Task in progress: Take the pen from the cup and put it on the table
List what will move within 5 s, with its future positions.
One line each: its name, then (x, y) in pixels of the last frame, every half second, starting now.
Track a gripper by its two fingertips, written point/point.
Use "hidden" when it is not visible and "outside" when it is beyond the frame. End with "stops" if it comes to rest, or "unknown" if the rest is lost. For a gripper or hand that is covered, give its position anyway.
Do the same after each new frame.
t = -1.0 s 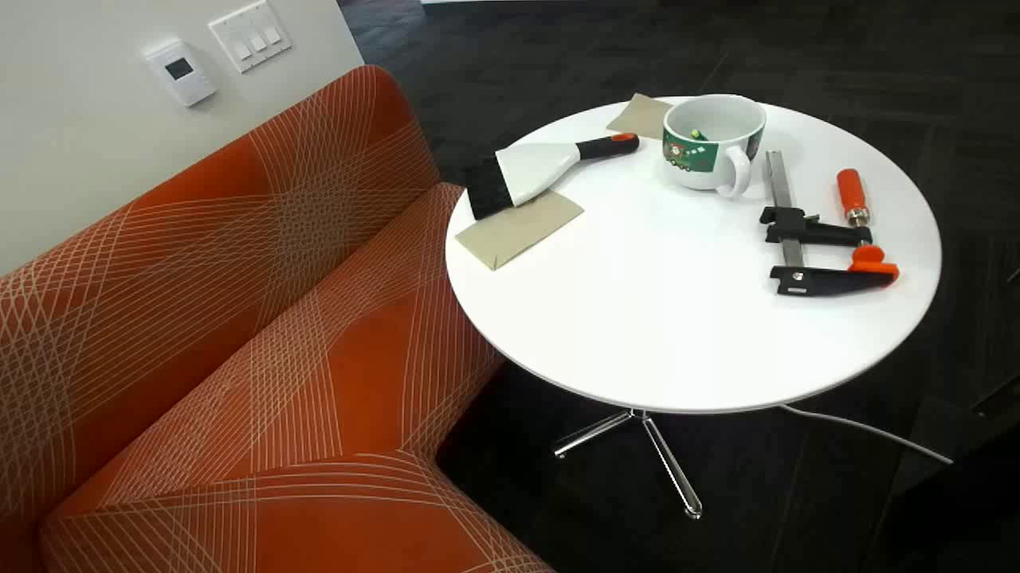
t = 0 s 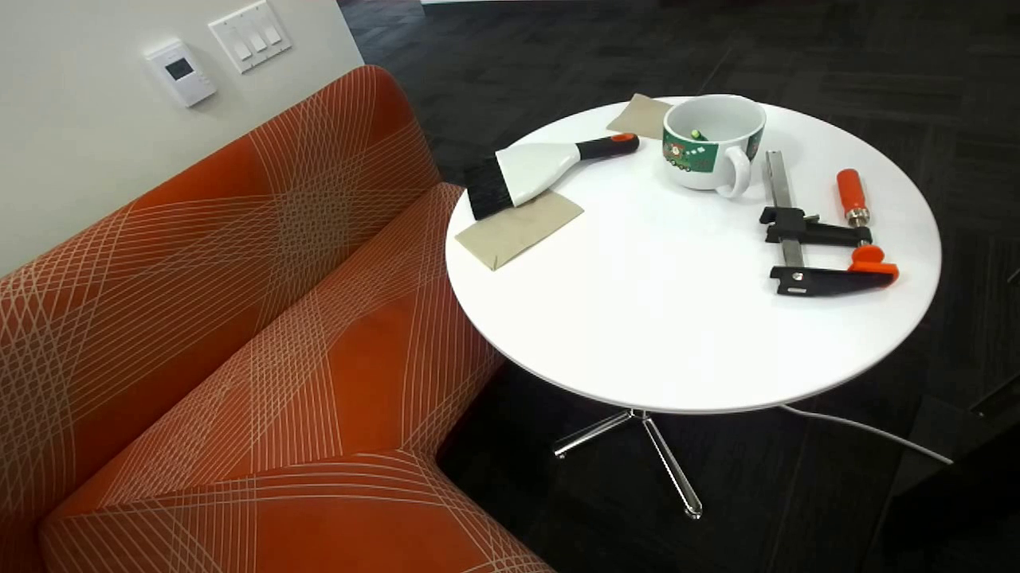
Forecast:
gripper: outside outside outside outside outside (785, 5)/(699, 23) (771, 59)/(689, 70) (757, 91)/(697, 97) (744, 115)/(717, 118) (732, 131)/(699, 134) (718, 148)/(699, 150)

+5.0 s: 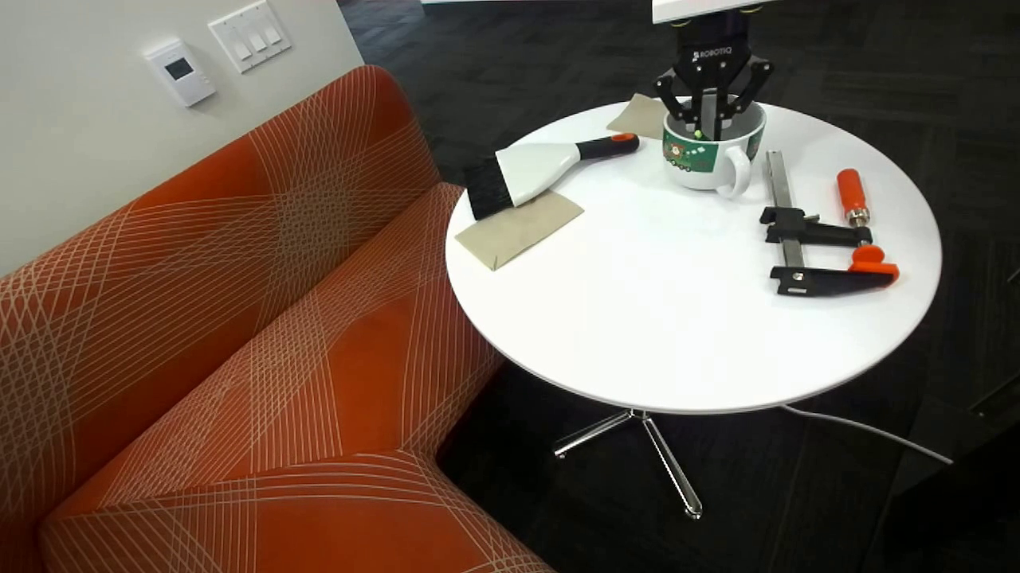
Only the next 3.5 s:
green pen: (711, 153) (706, 119) (701, 86) (693, 58) (640, 124) (613, 171) (602, 204) (591, 226)
gripper: (718, 148)/(699, 150) (710, 131)/(701, 132) (722, 60)/(712, 62) (692, 68)/(682, 71) (636, 139)/(627, 141) (614, 176)/(606, 178) (625, 176)/(592, 186) (636, 160)/(570, 179)

